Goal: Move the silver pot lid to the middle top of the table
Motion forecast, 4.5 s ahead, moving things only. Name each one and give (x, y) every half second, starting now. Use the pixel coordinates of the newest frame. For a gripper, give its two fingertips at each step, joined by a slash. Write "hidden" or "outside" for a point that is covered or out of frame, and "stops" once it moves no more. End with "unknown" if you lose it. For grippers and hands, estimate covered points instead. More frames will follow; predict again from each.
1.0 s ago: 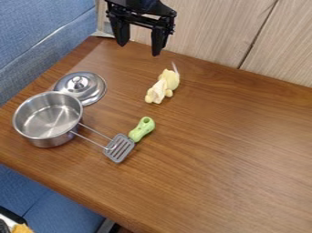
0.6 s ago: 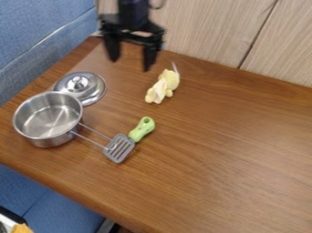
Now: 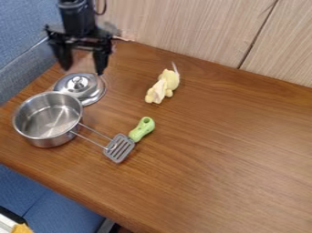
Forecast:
silver pot lid: (80, 89) (80, 89) (78, 88) (76, 85) (84, 84) (131, 56) (200, 53) (219, 82) (220, 95) (215, 99)
black robot gripper: (66, 70)/(99, 75) (59, 80)/(92, 86) (59, 83)/(84, 87) (65, 82)/(78, 84) (74, 79)/(85, 81) (121, 48)/(132, 51) (188, 45)/(200, 48) (208, 76)/(219, 79) (209, 88)/(220, 92) (204, 89)/(218, 96)

